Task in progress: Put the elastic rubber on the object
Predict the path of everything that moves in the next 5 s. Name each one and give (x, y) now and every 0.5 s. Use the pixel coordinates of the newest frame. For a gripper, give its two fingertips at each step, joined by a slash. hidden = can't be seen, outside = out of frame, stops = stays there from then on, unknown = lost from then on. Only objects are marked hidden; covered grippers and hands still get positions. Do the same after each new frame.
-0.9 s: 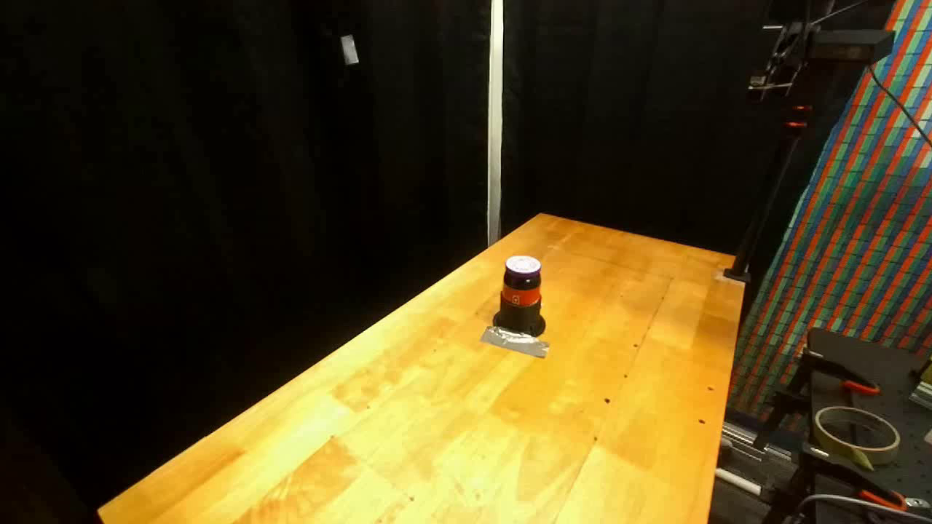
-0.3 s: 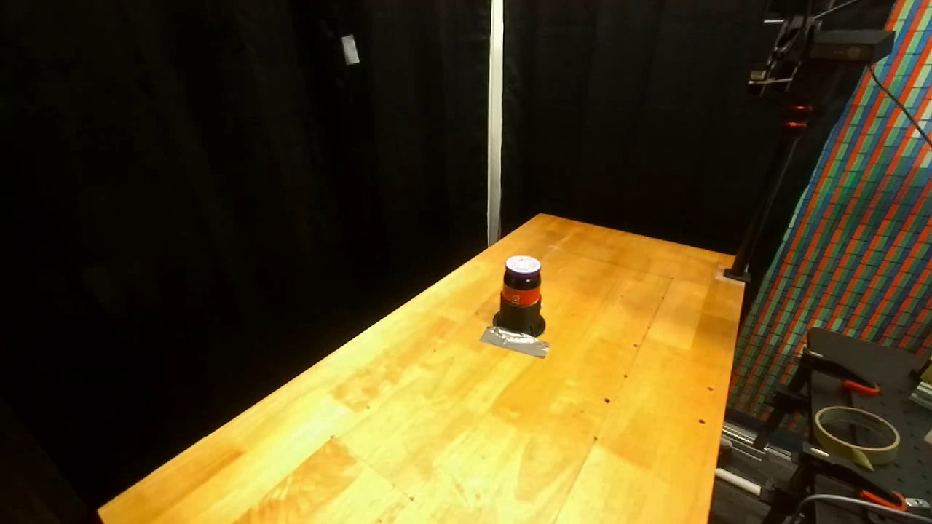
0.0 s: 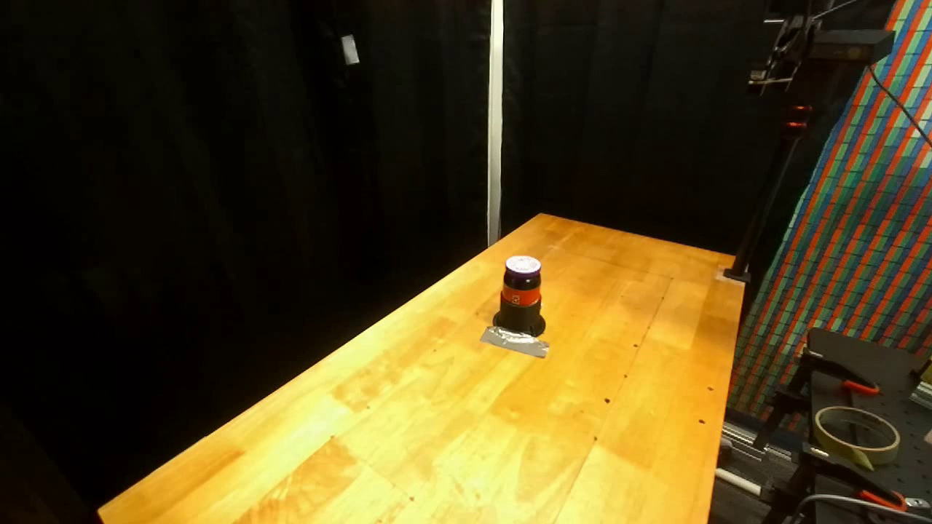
thin rubber band: (772, 82) (743, 88) (650, 131) (547, 192) (519, 232) (508, 257) (512, 257) (506, 259) (503, 258) (508, 260) (514, 261)
gripper: (779, 90)/(756, 95) (758, 95)/(735, 101) (659, 134)/(643, 147) (563, 192)/(541, 209) (512, 246)/(484, 265) (531, 249)/(505, 270) (528, 254)/(502, 273) (524, 262)/(498, 277) (516, 257)/(489, 270) (524, 260)/(498, 274) (532, 264)/(507, 279)

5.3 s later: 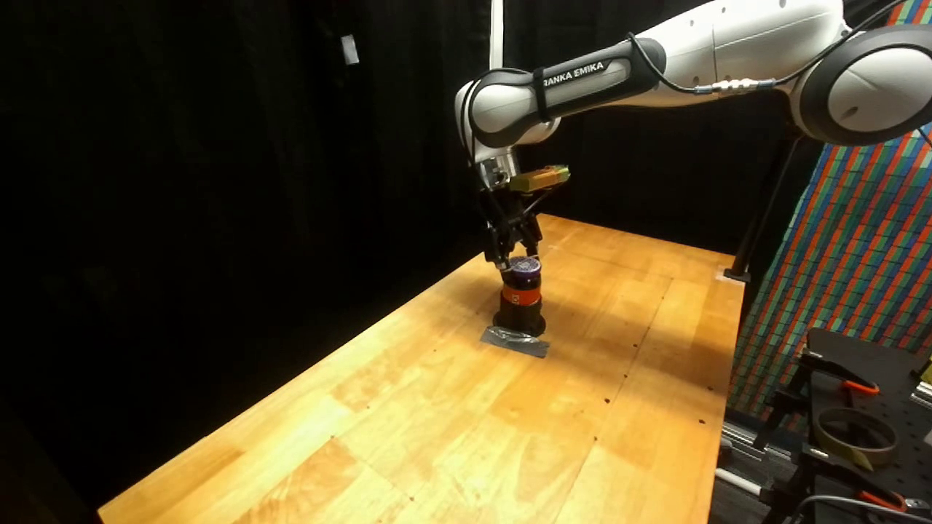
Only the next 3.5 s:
thin rubber band: (520, 262) (521, 261) (523, 268) (528, 275) stops
gripper: (536, 265)/(512, 280) (538, 262)/(513, 277) (536, 277)/(511, 292) (545, 276)/(521, 291) (557, 279)/(538, 293) (551, 285)/(545, 290) (545, 276)/(542, 278) (546, 277)/(544, 278)

